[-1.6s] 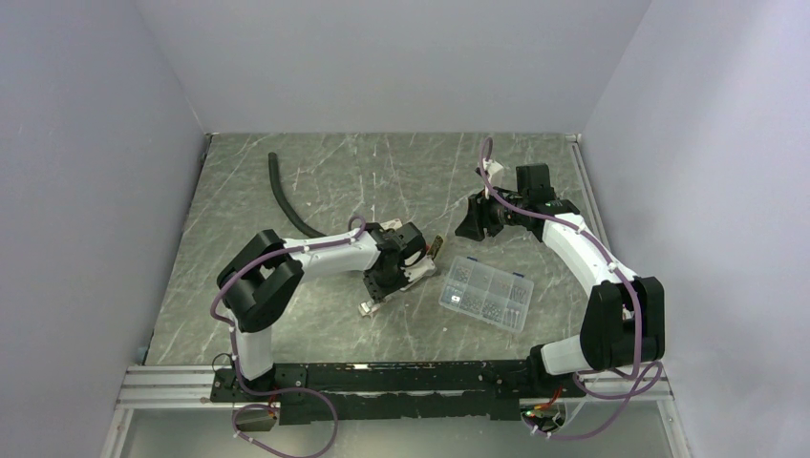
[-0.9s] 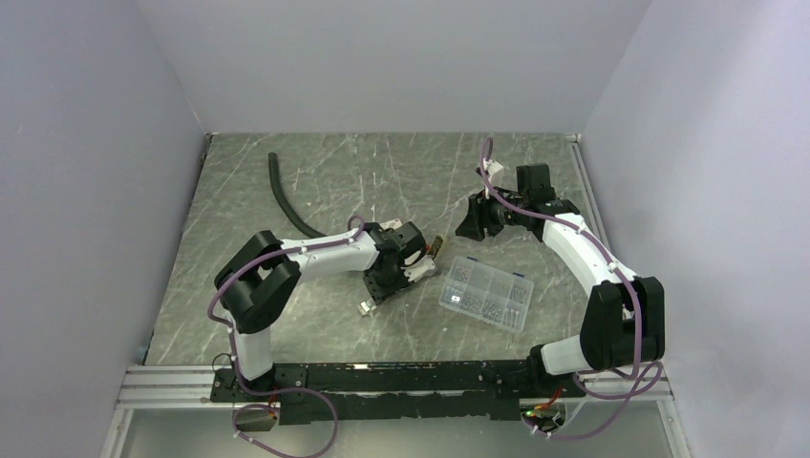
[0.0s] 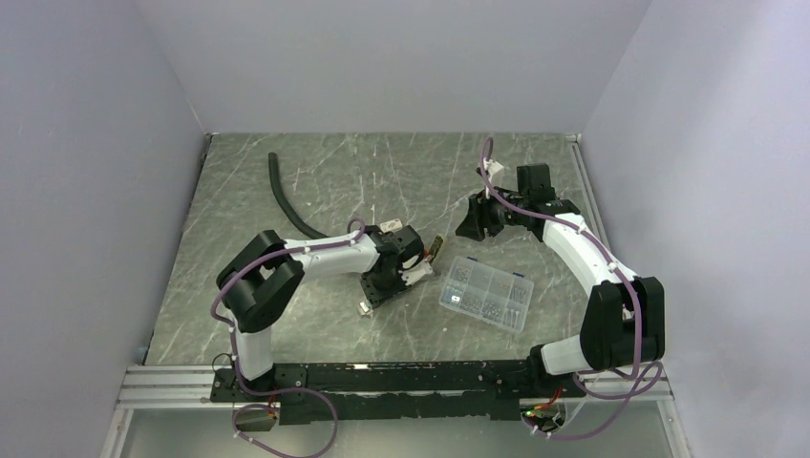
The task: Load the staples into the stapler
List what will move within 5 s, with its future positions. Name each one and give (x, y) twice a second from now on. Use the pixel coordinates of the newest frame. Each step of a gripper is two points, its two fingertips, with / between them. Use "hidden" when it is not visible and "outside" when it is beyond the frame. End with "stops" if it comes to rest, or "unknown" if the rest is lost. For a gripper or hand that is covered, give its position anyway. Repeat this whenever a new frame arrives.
robot's left gripper: (371, 299)/(375, 307) (372, 299)/(376, 306) (374, 300)/(377, 305) (375, 298)/(377, 303) (376, 292)/(378, 297) (369, 267)/(372, 271) (364, 244)/(369, 248) (361, 238)/(367, 241) (356, 231)/(369, 239) (364, 224)/(362, 238) (366, 234)/(360, 245)

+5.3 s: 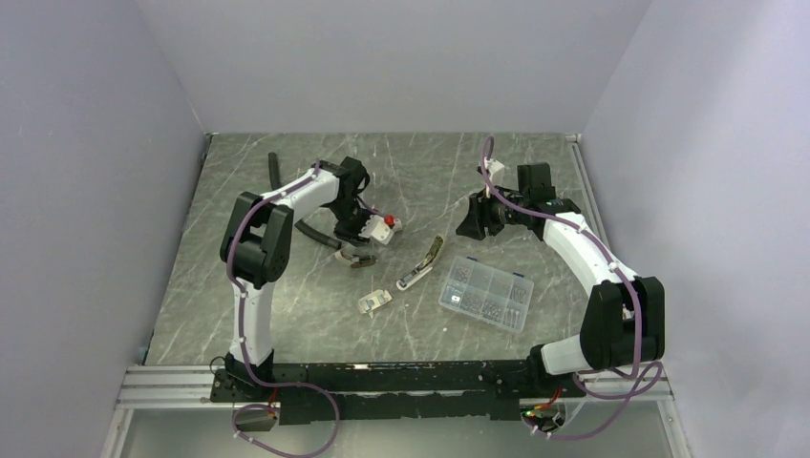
robot's left gripper: (365, 237)/(358, 246) (364, 240)/(359, 247) (361, 243)/(359, 246) (369, 233)/(368, 236) (385, 217)/(385, 220) (390, 218)/(391, 222) stops
robot's right gripper: (457, 230)/(467, 223) (457, 231)/(467, 223) (456, 231)/(466, 223) (454, 221)/(464, 215) (415, 204)/(422, 203) (400, 210)/(405, 210) (398, 215)/(402, 216) (395, 222)/(399, 222) (393, 219)/(397, 219) stops

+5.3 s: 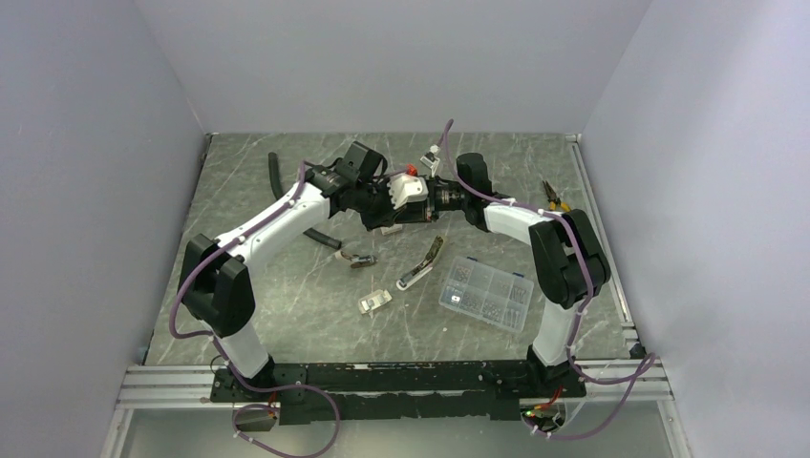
robot's left gripper: (392, 221)/(393, 224) (392, 220)/(393, 224) (390, 214)/(393, 225) (376, 205)/(381, 220) (389, 208)/(393, 222) (394, 220)/(396, 231) (400, 223)/(401, 233) stops

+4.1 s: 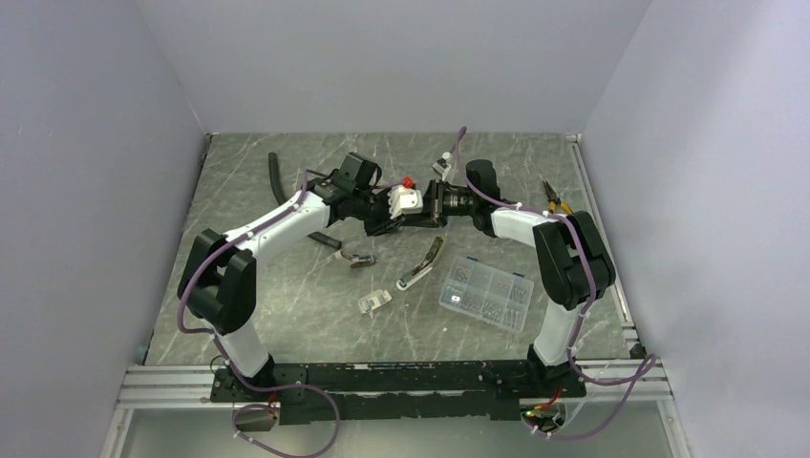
robot's left gripper: (398, 223)/(399, 231) (398, 224)/(399, 232) (399, 225)/(400, 233) (399, 228)/(399, 231) (397, 227)/(397, 230) (381, 253)/(381, 256) (361, 275)/(360, 278) (328, 307)/(327, 310) (328, 307)/(327, 310) (345, 283)/(345, 286) (368, 256)/(368, 259)
robot's right gripper: (401, 221)/(402, 221) (401, 221)/(402, 222) (401, 221)/(402, 222) (402, 222)/(403, 222) (406, 226)/(407, 227) (419, 219)/(420, 219) (424, 236)/(427, 237) (425, 237)/(433, 238) (428, 236)/(438, 236) (431, 230)/(440, 230) (436, 225)/(444, 225)

